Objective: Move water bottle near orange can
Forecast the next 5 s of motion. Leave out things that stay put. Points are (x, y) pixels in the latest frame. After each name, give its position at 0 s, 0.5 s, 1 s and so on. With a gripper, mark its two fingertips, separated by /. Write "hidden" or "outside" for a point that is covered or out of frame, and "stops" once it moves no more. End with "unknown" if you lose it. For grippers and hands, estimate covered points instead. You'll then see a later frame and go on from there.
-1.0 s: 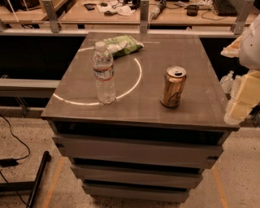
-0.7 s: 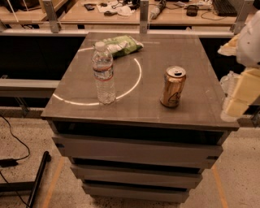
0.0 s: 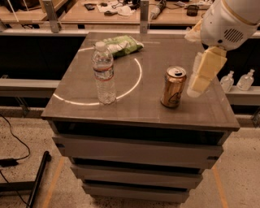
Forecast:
clear plastic water bottle: (104, 74) (104, 74) (104, 74) (104, 74) (103, 74) (101, 75) (100, 76) (111, 69) (127, 62) (138, 63) (147, 65)
robot gripper: (192, 93)/(186, 37) (163, 77)/(162, 23) (128, 72)/(137, 20) (110, 75)/(118, 34) (100, 75)/(107, 44) (95, 74)/(100, 52) (89, 73)/(93, 59) (101, 66)/(104, 53) (118, 58)/(121, 46) (131, 59)/(133, 46) (140, 61)/(142, 48)

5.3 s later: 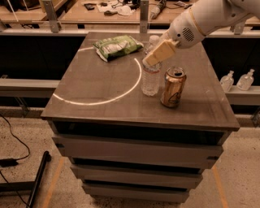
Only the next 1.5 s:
robot gripper: (146, 63)/(147, 50) (161, 60)/(166, 40) (177, 57)/(185, 31) (187, 55)/(197, 24)

